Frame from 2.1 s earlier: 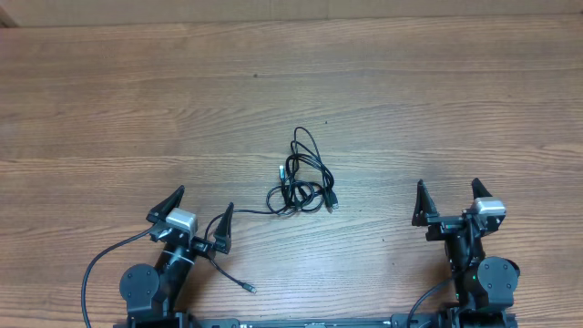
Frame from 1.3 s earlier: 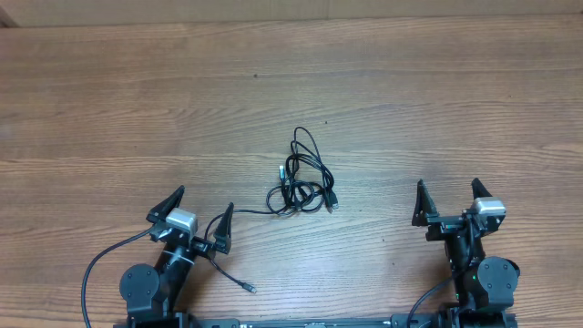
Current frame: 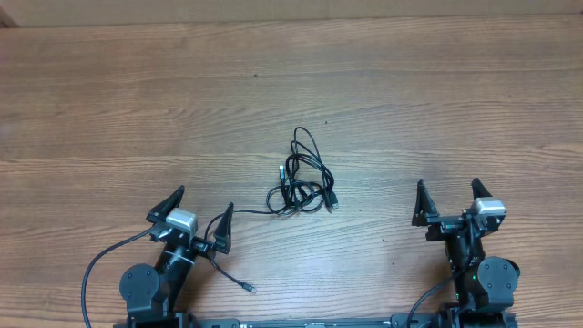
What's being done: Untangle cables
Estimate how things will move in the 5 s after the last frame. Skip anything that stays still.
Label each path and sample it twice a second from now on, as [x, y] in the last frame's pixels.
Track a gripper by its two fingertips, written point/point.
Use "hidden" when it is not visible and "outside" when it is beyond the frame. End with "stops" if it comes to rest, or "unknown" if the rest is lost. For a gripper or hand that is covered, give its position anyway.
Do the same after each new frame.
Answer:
robot's left gripper: [185, 188]/[231, 204] [185, 188]/[231, 204] [185, 188]/[231, 204] [188, 188]/[232, 205] [184, 193]/[231, 210] [179, 188]/[227, 203] [179, 180]/[225, 187] [213, 182]/[257, 197] [253, 177]/[293, 198] [270, 180]/[307, 202] [268, 177]/[305, 197]

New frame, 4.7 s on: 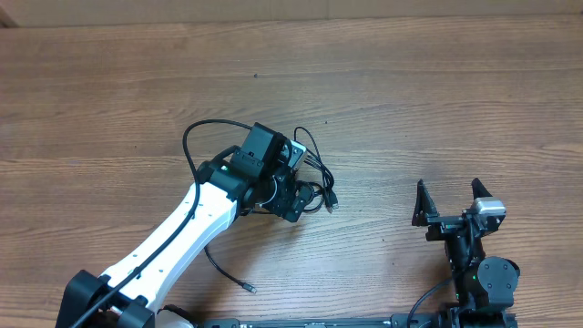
tangled black cable bundle: [297, 188] [297, 188] [297, 188] [293, 187] [295, 180] [308, 167] [316, 167] [320, 170] [322, 172] [326, 177] [331, 183]
robot's left gripper: [268, 182]/[306, 203] [266, 170]/[304, 190] [265, 176]/[299, 193] [283, 181]/[284, 181] [287, 175]/[287, 175] [292, 158]/[292, 158] [298, 171]/[298, 171] [301, 169]/[301, 169] [305, 173]/[305, 173] [312, 179]/[312, 179] [317, 182]/[317, 183]
robot's right gripper: [422, 183]/[471, 181] [422, 183]/[471, 181] [422, 183]/[471, 181] [422, 183]/[471, 181] [422, 183]/[471, 181] [422, 183]/[471, 181] [419, 187]/[466, 181] [412, 208]/[458, 195] [375, 196]/[396, 175] [366, 185]/[375, 175] [356, 178]/[361, 172]

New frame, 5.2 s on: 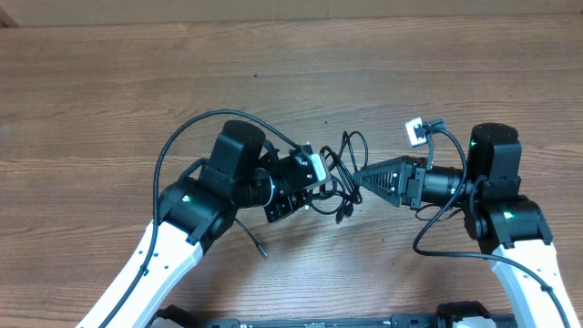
tangled black cable bundle: [332, 184] [333, 184] [335, 188] [327, 197] [328, 205] [333, 223] [343, 224] [347, 177] [357, 159] [361, 162] [363, 167]
robot's left gripper: [317, 183]/[317, 183] [320, 185]/[320, 185] [325, 187]/[325, 188] [313, 202]/[313, 202] [316, 223]/[316, 224] [326, 237]/[326, 237] [329, 235]/[329, 235] [327, 184]/[327, 184] [336, 166]/[336, 167] [343, 169]/[343, 169] [347, 175]/[347, 175]
robot's right gripper: [356, 177]/[361, 172] [357, 172]/[360, 169] [359, 169]/[359, 169] [361, 165]/[361, 165] [377, 148]/[377, 148] [404, 133]/[404, 133] [405, 128]/[426, 130] [374, 136]/[406, 140] [402, 137]/[412, 140] [403, 141]/[405, 142] [407, 133]/[407, 133]

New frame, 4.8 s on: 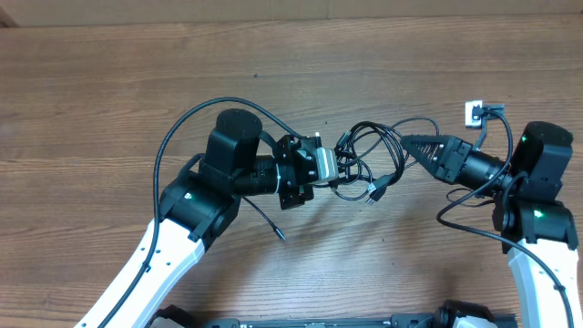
tangled black cable bundle: [363, 164] [363, 172] [364, 175] [367, 173] [370, 174] [363, 173] [352, 169] [347, 165] [346, 166] [347, 170] [340, 168]
robot's left gripper: [344, 170]/[344, 170] [353, 194]/[353, 194] [356, 202]/[356, 202] [358, 206]/[358, 206] [358, 208]/[358, 209] [357, 209]/[357, 209] [336, 183]/[336, 183] [324, 171]/[324, 171] [327, 165]/[327, 166] [335, 169]/[335, 169] [335, 168]/[335, 168]
robot's right gripper: [404, 141]/[404, 141] [410, 126]/[410, 126] [408, 119]/[408, 119] [411, 107]/[411, 107] [416, 103]/[416, 103] [416, 101]/[433, 95] [404, 112]/[431, 106] [409, 124]/[415, 128] [385, 142]/[389, 145] [368, 148]/[368, 148] [367, 150]/[388, 153]

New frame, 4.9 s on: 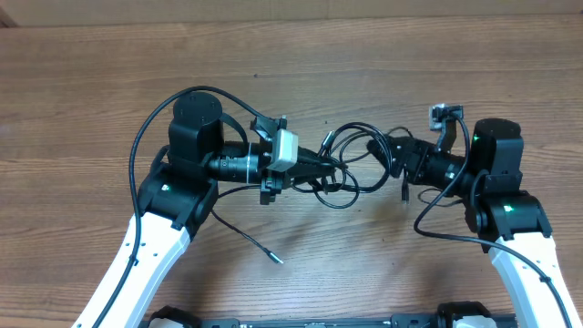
tangled black cable bundle: [344, 172] [324, 149] [304, 133] [293, 133] [295, 138] [299, 144] [301, 145] [303, 146] [301, 146] [295, 146] [294, 141]
robot's left gripper: [335, 171]/[335, 172] [326, 137]/[326, 137] [303, 107]/[303, 107] [294, 100]/[294, 100] [300, 103]/[300, 103] [302, 105]/[302, 105] [300, 103]/[300, 102] [302, 103]/[302, 103] [304, 105]/[304, 104] [293, 98]/[293, 98] [287, 95]/[287, 95]
robot's right gripper: [370, 146]/[387, 149] [365, 153]/[390, 161] [366, 138]/[384, 151] [367, 135]/[373, 154] [355, 136]/[362, 156] [342, 145]/[350, 158] [317, 170]/[331, 167] [308, 170]/[320, 163] [308, 160]/[309, 159] [310, 174]/[310, 174] [315, 183]/[316, 183]

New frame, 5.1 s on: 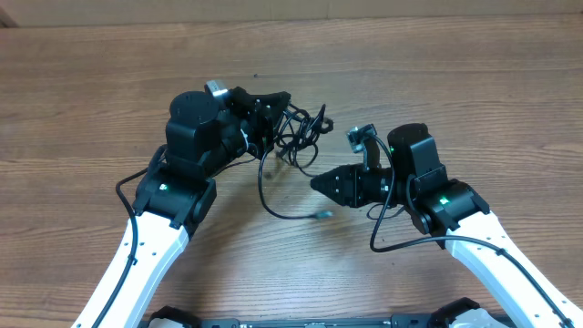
tangled black cable bundle: [294, 139] [290, 137] [290, 137] [291, 137] [294, 137] [297, 137] [298, 140] [295, 146] [294, 158] [294, 163] [298, 164]
robot's left gripper: [288, 95]/[288, 95] [291, 98]/[291, 98] [297, 105]/[297, 105] [307, 110]/[307, 110] [311, 112]/[311, 112] [302, 107]/[302, 107] [304, 109]/[304, 109] [300, 106]/[300, 106] [287, 120]/[287, 120] [286, 119]/[286, 119] [295, 126]/[295, 126]
robot's right gripper: [314, 184]/[321, 182] [310, 176]/[325, 173] [324, 140]/[331, 149] [327, 138]/[329, 144] [324, 142]/[324, 142] [346, 154]/[346, 154] [359, 141]/[369, 158] [350, 153]/[361, 166] [342, 171]/[351, 168] [318, 184]/[328, 174] [325, 160]/[340, 146]

